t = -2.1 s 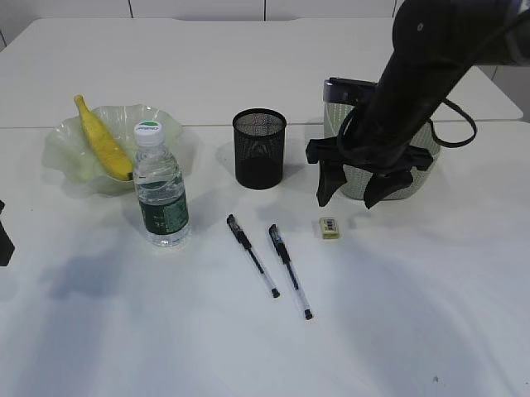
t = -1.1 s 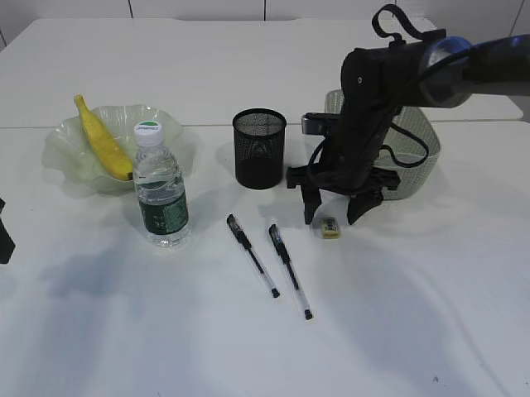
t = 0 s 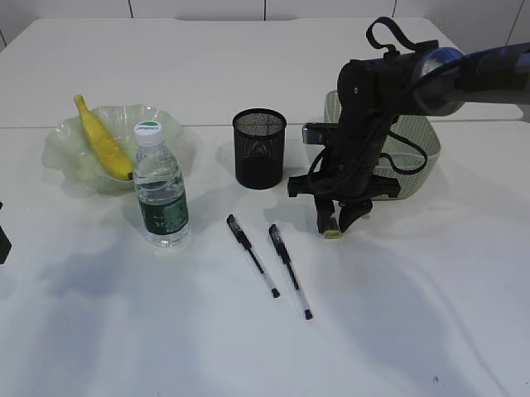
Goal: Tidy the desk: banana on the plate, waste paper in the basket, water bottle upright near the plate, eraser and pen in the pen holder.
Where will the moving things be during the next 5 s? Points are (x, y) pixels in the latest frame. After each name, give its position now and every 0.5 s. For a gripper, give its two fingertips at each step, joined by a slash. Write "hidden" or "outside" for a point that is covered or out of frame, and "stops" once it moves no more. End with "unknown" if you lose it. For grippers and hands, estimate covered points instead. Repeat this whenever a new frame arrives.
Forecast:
small yellow eraser: (332, 229) (330, 222) (319, 172) (299, 132) (279, 91) (266, 104) (263, 127) (267, 160) stops
robot's right gripper: (323, 228)/(340, 228) (323, 221)/(335, 221) (314, 170)/(326, 170) (296, 118)/(308, 120) (278, 86)/(289, 89) (264, 108)/(274, 112) (256, 101)/(274, 108) (252, 99)/(274, 108) (269, 78)/(293, 82) (242, 101)/(267, 101) (290, 168)/(316, 163)

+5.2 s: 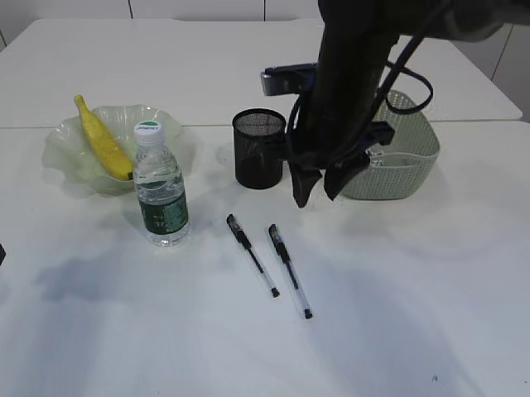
black gel pen: (291, 271) (291, 271) (291, 271) (291, 271) (291, 271) (291, 271) (291, 268) (287, 196) (280, 144) (271, 102) (261, 69)
robot's right gripper: (300, 195)/(325, 190) (288, 228)/(313, 224) (282, 243)/(306, 239) (277, 252)/(300, 248) (274, 257)/(297, 253) (276, 265)/(298, 260) (286, 266)/(289, 265) (280, 191)/(283, 190) (276, 120)/(280, 119) (274, 64)/(278, 63) (260, 63)/(264, 63)

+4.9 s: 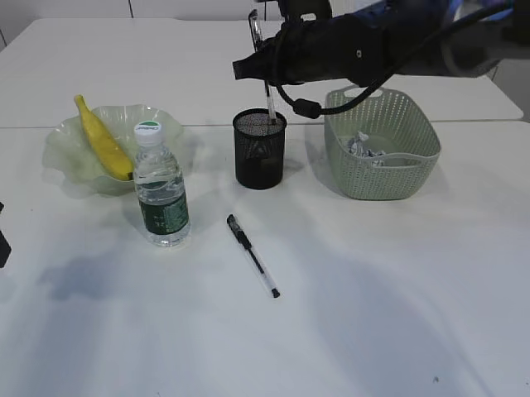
black gel pen: (264, 70) (250, 66) (249, 86) (249, 102) (258, 118) (266, 135) (267, 136) (267, 136) hidden hidden hidden
robot's right gripper: (266, 65)/(269, 64) (252, 57)/(255, 57) (252, 76)/(255, 75) (251, 89)/(254, 89) (248, 90)/(258, 88) (254, 91)/(266, 89) (291, 73)/(305, 71) (276, 129)/(292, 128) (257, 180)/(273, 177) (237, 205)/(256, 201) (241, 225)/(259, 220)

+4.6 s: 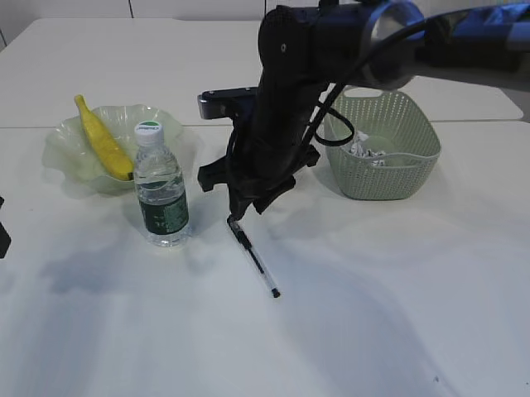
black gel pen: (253, 256) (253, 256) (253, 256) (253, 256) (253, 256) (253, 256) (254, 257) (253, 244) (262, 180) (281, 102) (267, 90)
robot's right gripper: (237, 211)/(256, 205) (241, 232)/(259, 227) (241, 233)/(259, 228) (240, 236)/(258, 230) (242, 250)/(259, 244) (241, 251)/(258, 246) (244, 252)/(255, 248) (249, 249)/(252, 248) (257, 181)/(260, 180) (279, 80)/(282, 80) (259, 48)/(262, 48)

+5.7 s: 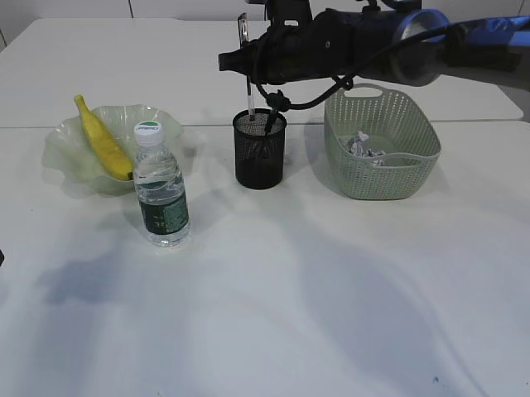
black gel pen: (248, 73) (248, 90) (248, 109) (253, 132) stops
robot's right gripper: (251, 66)/(254, 66) (251, 83)/(253, 83) (251, 101)/(254, 101) (246, 107)/(259, 106) (246, 104)/(260, 103) (256, 94)/(272, 93) (365, 75)/(384, 74) (490, 43)/(511, 44) (509, 28)/outside outside outside

